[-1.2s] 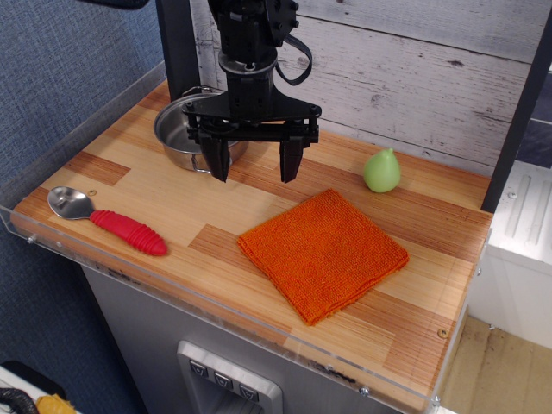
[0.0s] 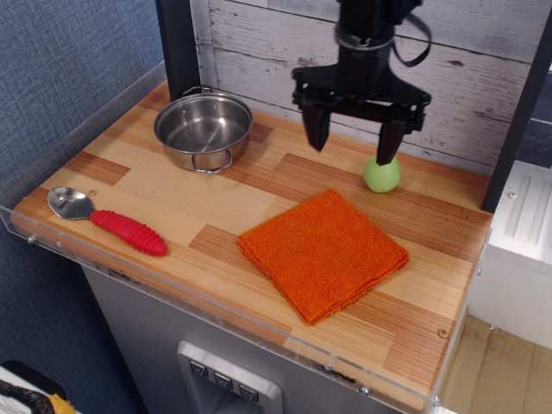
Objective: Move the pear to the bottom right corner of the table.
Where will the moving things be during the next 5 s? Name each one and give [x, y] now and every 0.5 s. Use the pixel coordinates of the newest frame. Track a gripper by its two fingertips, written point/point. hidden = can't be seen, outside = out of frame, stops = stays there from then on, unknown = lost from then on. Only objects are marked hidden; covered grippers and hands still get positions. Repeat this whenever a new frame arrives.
green pear: [381, 172] [381, 171] [381, 170] [380, 172] [381, 187] [382, 202] [382, 217] [393, 286] [398, 331] [391, 337] [387, 342]
black robot gripper: [318, 151]/[383, 164] [331, 158]/[390, 172] [344, 165]/[396, 179] [354, 174]/[402, 189] [354, 190]/[404, 205] [354, 206]/[405, 221] [354, 222]/[407, 237] [364, 290]/[421, 310] [367, 331]/[430, 355] [359, 331]/[432, 357] [363, 319]/[444, 345]

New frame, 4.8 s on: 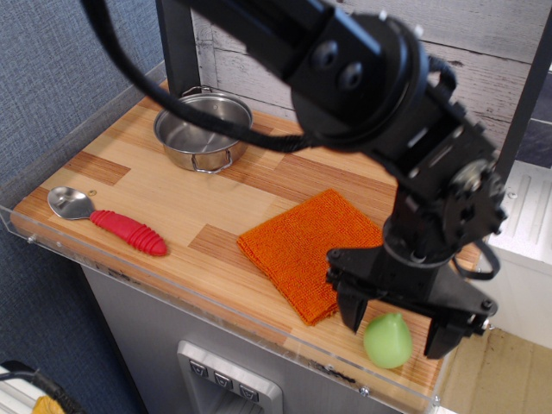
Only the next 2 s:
black robot gripper: [354, 331]/[433, 358] [376, 300]/[460, 326] [371, 259]/[452, 279] [280, 261]/[355, 275] [214, 269]/[288, 279]

